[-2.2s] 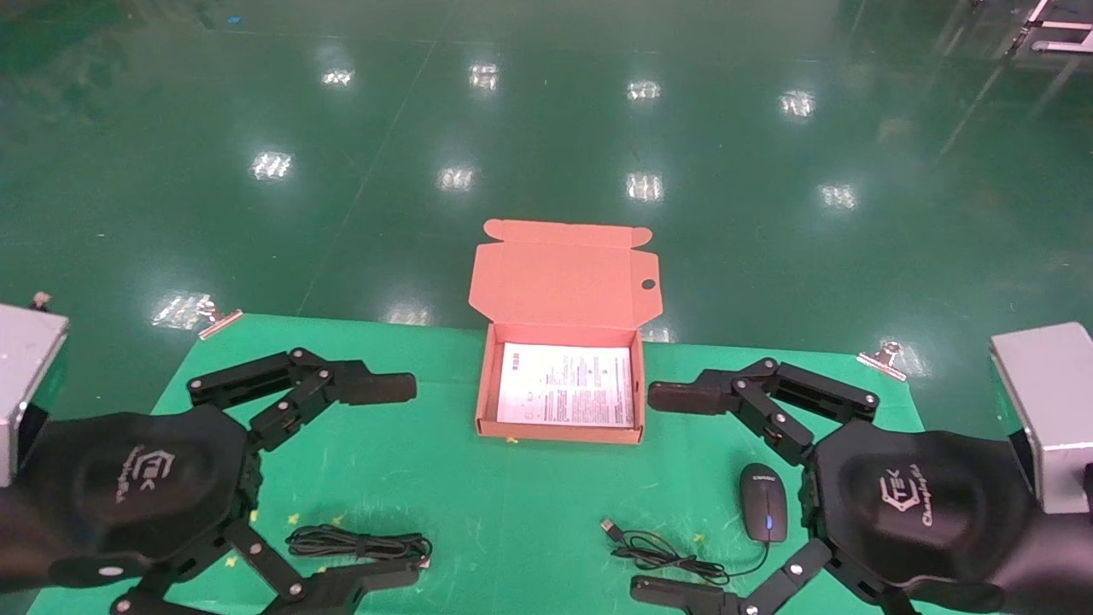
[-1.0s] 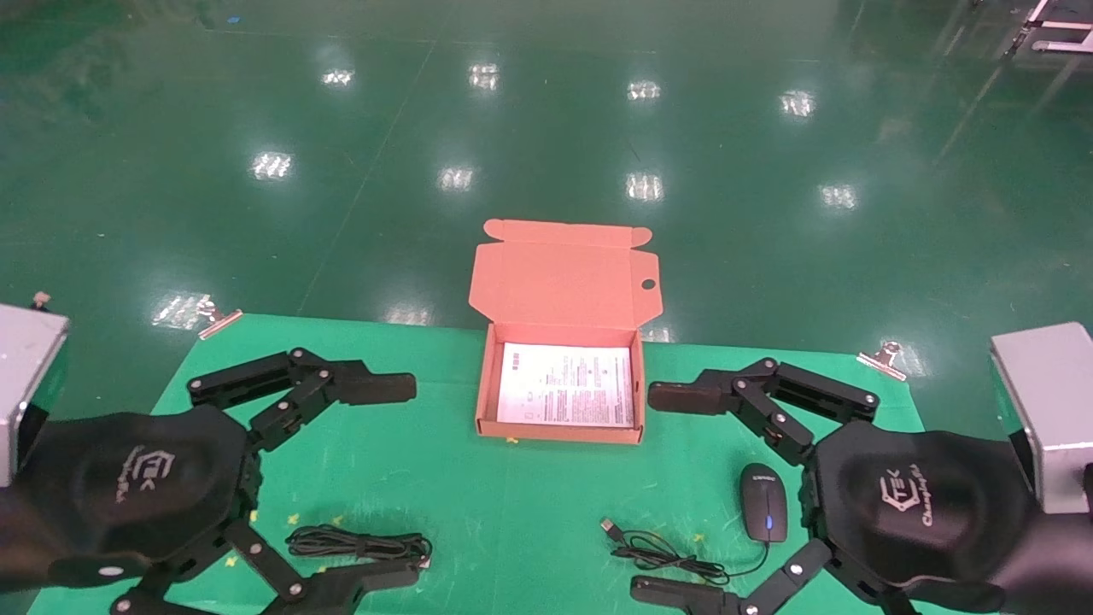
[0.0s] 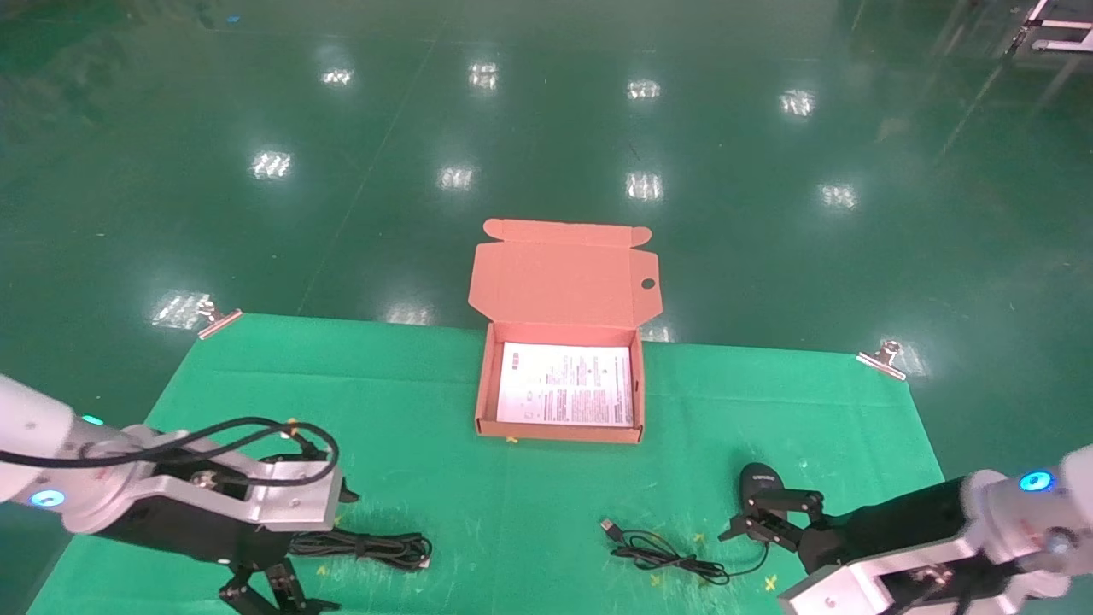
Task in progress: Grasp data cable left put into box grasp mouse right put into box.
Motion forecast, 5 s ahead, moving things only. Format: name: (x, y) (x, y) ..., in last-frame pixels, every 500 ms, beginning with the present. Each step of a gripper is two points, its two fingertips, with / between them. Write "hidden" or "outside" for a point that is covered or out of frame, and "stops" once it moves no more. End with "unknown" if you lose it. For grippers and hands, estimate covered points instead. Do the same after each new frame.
black bundled data cable: (359, 545) (359, 545) (359, 545) (359, 545) (359, 545) (359, 545) (362, 547) (365, 540) (345, 504) (335, 311) (383, 203)
black wired mouse: (763, 502) (763, 502) (763, 502) (763, 502) (763, 502) (763, 502) (763, 502) (763, 502) (767, 483) (671, 311) (596, 256)
robot's left gripper: (341, 611)/(361, 523) (323, 592)/(343, 516) (334, 592)/(345, 520) (339, 585)/(344, 517) (331, 590)/(337, 523) (332, 587)/(337, 527) (336, 578)/(339, 538) (338, 563)/(339, 550) (314, 475)/(315, 468) (318, 329)/(317, 321) (354, 233)/(353, 225)
robot's right gripper: outside/(731, 558) (778, 613)/(736, 538) (735, 605)/(708, 531) (707, 601)/(686, 530) (711, 601)/(689, 532) (711, 598)/(690, 533) (704, 588)/(690, 543) (699, 566)/(695, 552) (730, 414)/(730, 409) (657, 226)/(659, 221) (581, 152)/(582, 146)

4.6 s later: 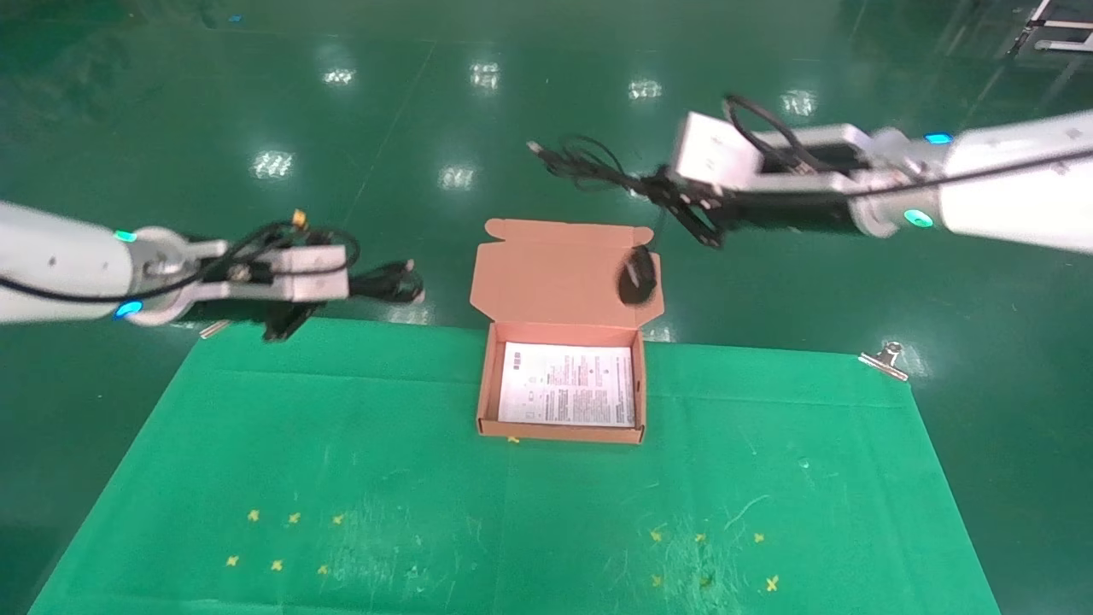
black bundled data cable: (350, 284) (391, 183) (381, 210) (337, 248) (303, 266) (307, 272) (320, 277) (380, 293) (491, 325) (547, 352) (577, 367)
black wired mouse: (637, 275) (586, 251) (590, 261) (566, 308) (536, 365) (534, 386) (540, 398) (545, 406) stops
robot's left gripper: (326, 305)/(325, 298) (357, 224)/(356, 216) (349, 230)/(348, 222) (297, 271)/(297, 263) (258, 291)/(257, 283) (257, 292)/(256, 284) (257, 293)/(256, 285) (343, 311)/(343, 304) (469, 334)/(469, 327) (526, 357)/(526, 351) (546, 373)/(547, 366)
robot's right gripper: (637, 202)/(638, 197) (574, 146)/(575, 140) (563, 157)/(564, 152) (545, 237)/(545, 232) (517, 294)/(517, 289) (542, 344)/(543, 340) (571, 369)/(572, 365) (599, 362)/(603, 352) (701, 332)/(715, 297) (789, 330)/(815, 273) (830, 340)/(860, 276)

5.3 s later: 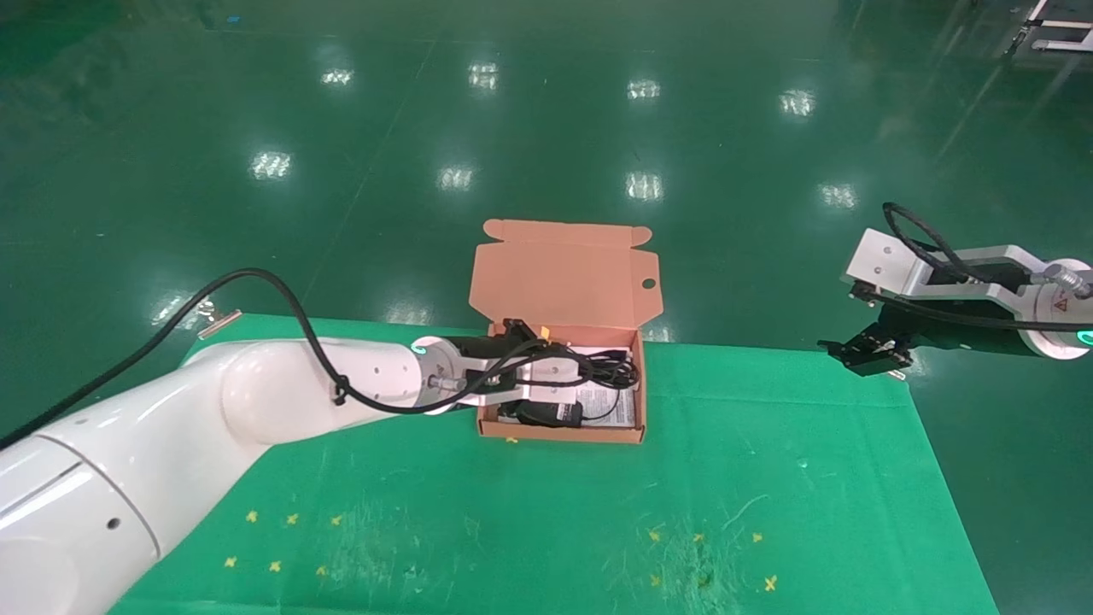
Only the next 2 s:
black bundled data cable: (577, 367) (540, 373) (532, 375) stops
robot's left gripper: (546, 375)/(547, 367) (544, 374)/(546, 355) (516, 297)/(518, 256) (473, 260)/(463, 198) (492, 343)/(467, 278)
robot's right gripper: (831, 340)/(860, 276) (830, 336)/(860, 272) (841, 277)/(877, 209) (812, 279)/(848, 212) (715, 362)/(747, 297)

